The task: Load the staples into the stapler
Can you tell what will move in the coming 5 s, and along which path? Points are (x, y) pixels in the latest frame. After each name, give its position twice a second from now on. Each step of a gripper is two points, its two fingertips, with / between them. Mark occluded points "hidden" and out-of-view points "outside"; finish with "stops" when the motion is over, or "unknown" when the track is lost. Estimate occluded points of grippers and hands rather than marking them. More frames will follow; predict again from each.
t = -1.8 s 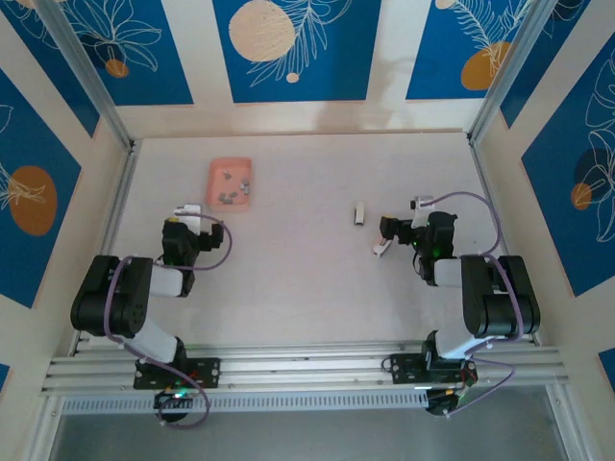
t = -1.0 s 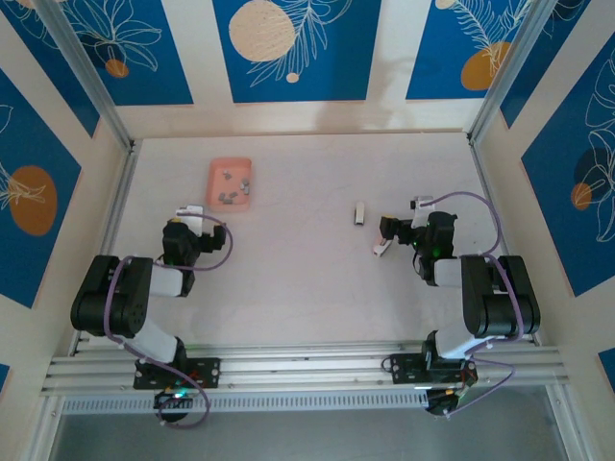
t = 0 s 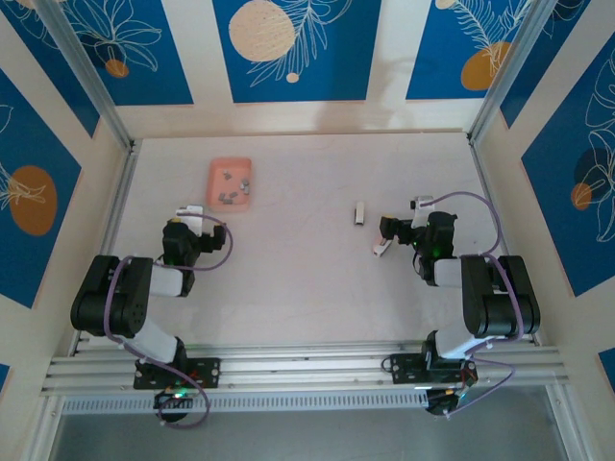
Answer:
pink tray of staples: (230, 183) (230, 183) (230, 183) (230, 183) (230, 183) (229, 184) (234, 193) (244, 207) (272, 224) (285, 228) (286, 229)
robot's left gripper: (186, 220)/(218, 222) (186, 220)/(218, 222) (186, 220)/(218, 222) (186, 191)/(213, 193) (224, 188)/(243, 189) (240, 189)/(259, 193) (245, 204)/(262, 207) (257, 218)/(274, 222) (284, 246)/(300, 251) (301, 238)/(317, 244) (258, 223)/(275, 224)
robot's right gripper: (387, 216)/(416, 214) (387, 216)/(416, 214) (387, 216)/(416, 214) (390, 185)/(421, 184) (351, 222)/(376, 225) (334, 230)/(359, 231) (332, 232)/(358, 234) (332, 232)/(358, 234) (336, 233)/(362, 234) (333, 235)/(359, 237) (322, 230)/(346, 235)

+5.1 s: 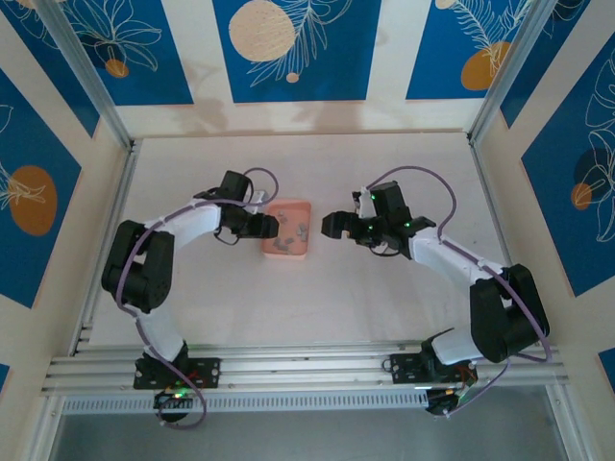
pink stapler: (382, 246) (382, 246) (382, 246) (382, 246) (380, 241) (338, 245) (318, 243) (313, 244) (314, 243) (313, 244) (307, 244)
robot's left gripper: (261, 233)/(277, 233) (273, 249)/(288, 250) (271, 244)/(287, 245) (268, 244)/(284, 245) (269, 238)/(285, 240) (292, 244)/(303, 252) (307, 249)/(317, 263) (309, 245)/(317, 255) (311, 245)/(318, 253) (313, 248)/(317, 254) (303, 247)/(308, 252)
robot's right gripper: (323, 228)/(347, 233) (342, 218)/(367, 225) (368, 232)/(396, 239) (373, 241)/(391, 245) (375, 239)/(385, 241) (332, 239)/(338, 241) (316, 238)/(321, 240) (310, 240)/(316, 241) (311, 239)/(317, 239) (311, 240)/(319, 240) (315, 237)/(329, 234)

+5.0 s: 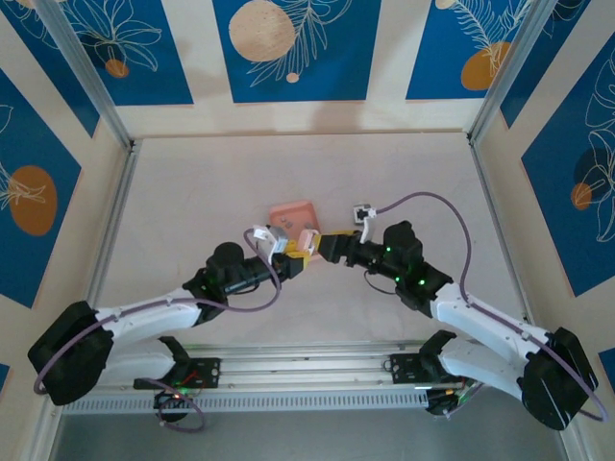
pink stapler: (307, 244) (308, 260) (309, 275) (310, 282) (311, 282) (312, 282) (312, 279) (310, 275) (309, 271) stops
robot's left gripper: (303, 247)/(308, 252) (301, 265)/(304, 273) (305, 275)/(306, 284) (307, 279)/(307, 289) (309, 279)/(309, 288) (309, 280)/(309, 289) (309, 278)/(310, 287) (310, 279)/(310, 288) (303, 267)/(306, 287) stops
robot's right gripper: (316, 237)/(329, 234) (335, 254)/(344, 230) (327, 287)/(324, 262) (323, 288)/(319, 268) (322, 287)/(318, 271) (323, 287)/(319, 272) (323, 288)/(319, 272) (323, 285)/(320, 275) (321, 276)/(320, 268) (319, 282)/(318, 274) (317, 284)/(316, 275)

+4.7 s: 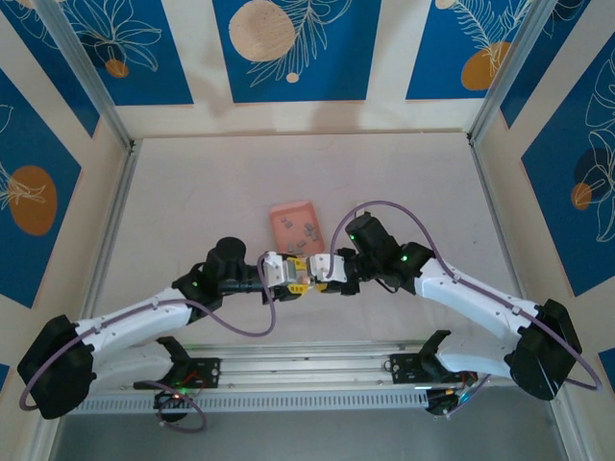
pink stapler: (306, 274) (305, 274) (304, 275) (304, 275) (303, 275) (301, 272) (293, 267) (296, 275) (298, 274) (300, 271) (339, 263)
robot's left gripper: (306, 268)/(308, 285) (307, 273)/(308, 284) (306, 273)/(307, 279) (304, 272)/(305, 278) (304, 272)/(305, 278) (304, 270)/(305, 275) (293, 260)/(294, 265) (297, 268)/(298, 274) (300, 271)/(300, 277) (301, 262)/(304, 280) (300, 236)/(314, 257)
robot's right gripper: (317, 284)/(316, 275) (317, 284)/(315, 276) (317, 285)/(317, 264) (312, 284)/(319, 270) (315, 276)/(323, 269) (322, 280)/(332, 277) (321, 280)/(331, 265) (306, 287)/(308, 264) (297, 287)/(295, 272) (298, 279)/(298, 272) (340, 254)/(345, 252)

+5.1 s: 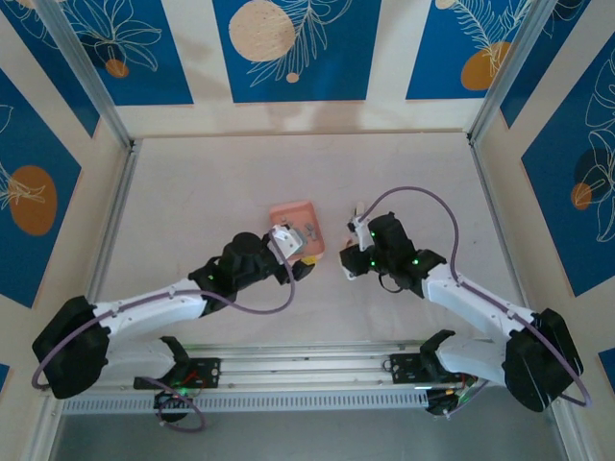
beige stapler: (359, 213) hidden hidden hidden hidden (359, 213) (361, 208) (355, 213) (338, 240) (333, 248) (332, 251)
robot's left gripper: (299, 235)/(315, 256) (287, 232)/(307, 248) (284, 230)/(306, 245) (282, 229)/(304, 244) (276, 228)/(299, 242) (268, 227)/(291, 240) (267, 227)/(290, 239) (273, 228)/(294, 242) (291, 229)/(306, 236) (305, 242)/(316, 246) (309, 242)/(320, 246)
robot's right gripper: (343, 254)/(348, 251) (357, 251)/(363, 251) (352, 248)/(358, 248) (343, 247)/(358, 247) (349, 204)/(372, 206) (352, 206)/(371, 206) (356, 208)/(364, 208) (356, 192)/(361, 190) (338, 237)/(340, 230) (330, 250)/(331, 242) (327, 253)/(328, 246)

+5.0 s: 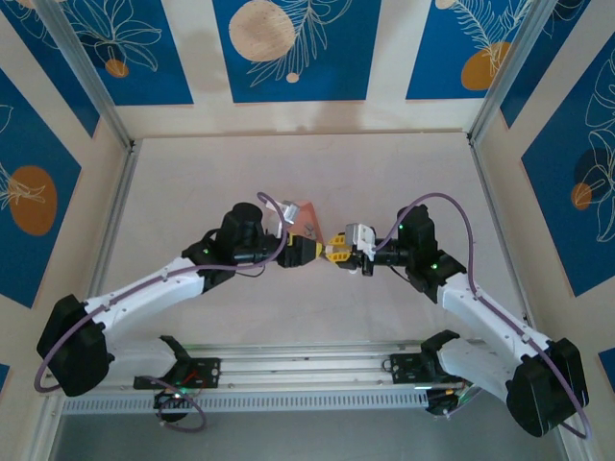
beige stapler: (332, 251) (329, 248) (328, 251) (325, 257) (320, 264) (317, 263) (316, 255) (315, 247) hidden hidden hidden
robot's left gripper: (309, 242)/(320, 246) (301, 241)/(313, 245) (299, 243)/(311, 249) (293, 249)/(301, 272) (306, 260)/(310, 285) (317, 259)/(320, 280) (324, 258)/(326, 271) (324, 257)/(326, 265) (340, 230)/(346, 235) (372, 229)/(379, 230) (368, 249)/(374, 250)
robot's right gripper: (327, 253)/(328, 246) (330, 248)/(331, 240) (328, 238)/(329, 231) (325, 252)/(324, 244) (321, 261)/(319, 253) (319, 260)/(317, 252) (319, 259)/(317, 251) (319, 256)/(317, 246) (360, 213)/(377, 202) (416, 232)/(433, 247) (416, 243)/(431, 260)

